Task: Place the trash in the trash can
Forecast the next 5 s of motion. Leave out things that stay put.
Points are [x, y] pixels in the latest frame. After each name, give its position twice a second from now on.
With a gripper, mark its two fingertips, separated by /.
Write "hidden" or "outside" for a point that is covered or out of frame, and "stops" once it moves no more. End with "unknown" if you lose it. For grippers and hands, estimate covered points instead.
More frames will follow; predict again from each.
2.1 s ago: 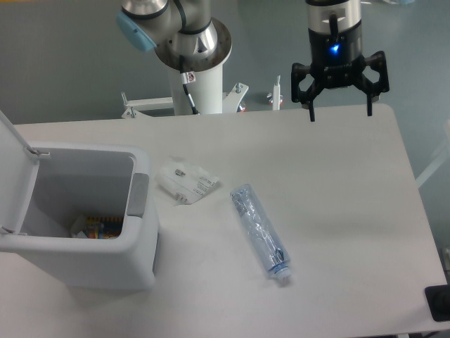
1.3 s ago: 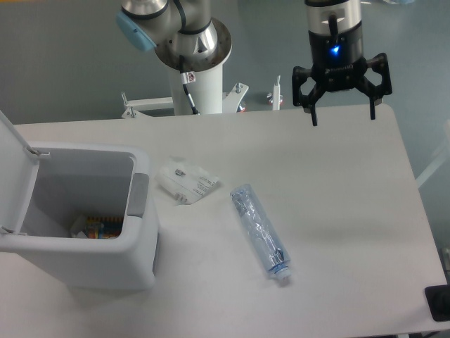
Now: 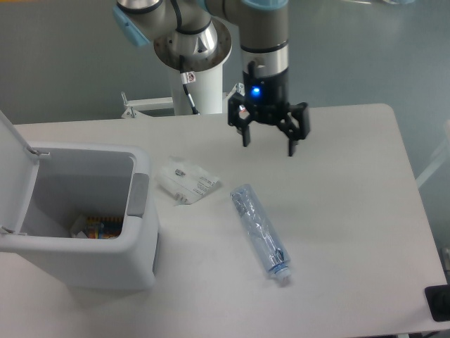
white plastic wrapper: [187, 182] [187, 182] [187, 182] [187, 182] [189, 183] [190, 185] [197, 188] [209, 191] [228, 189] [195, 178] [143, 186]
gripper: [285, 155]/[244, 145] [229, 155]/[201, 135] [199, 168]/[182, 142] [189, 172]/[174, 144] [184, 169]/[176, 158] [180, 164]/[180, 164] [183, 167]/[183, 167] [203, 166]/[203, 166] [232, 155]/[232, 155] [196, 135]/[196, 135] [99, 123]/[99, 123]

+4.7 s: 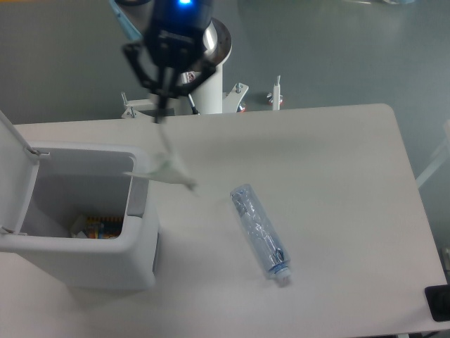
white plastic wrapper: [167, 170] [124, 199] [103, 218] [106, 221] stops
gripper: [150, 119]/[150, 119] [77, 141]/[69, 138] [98, 151]/[36, 128] [210, 181]/[151, 173] [323, 205]/[279, 217] [324, 243]/[287, 258] [311, 272]/[275, 285] [311, 280]/[275, 294] [310, 277]/[275, 292] [295, 277]/[268, 288] [294, 277]/[271, 286]

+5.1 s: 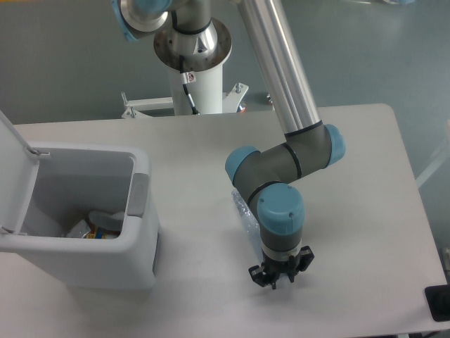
clear plastic bottle: [262, 232] [262, 232] [267, 231] [273, 240] [280, 252] [261, 233] [179, 227] [102, 223] [96, 214] [79, 205] [79, 205]
gripper: [293, 278]/[274, 285] [289, 279]/[279, 283] [292, 277]/[283, 280] [307, 288]/[297, 293] [333, 312]/[322, 318] [331, 270]/[317, 277] [196, 253]/[177, 257] [102, 264]/[83, 265] [130, 252]/[58, 255] [262, 238]/[200, 256] [350, 205]/[289, 223]

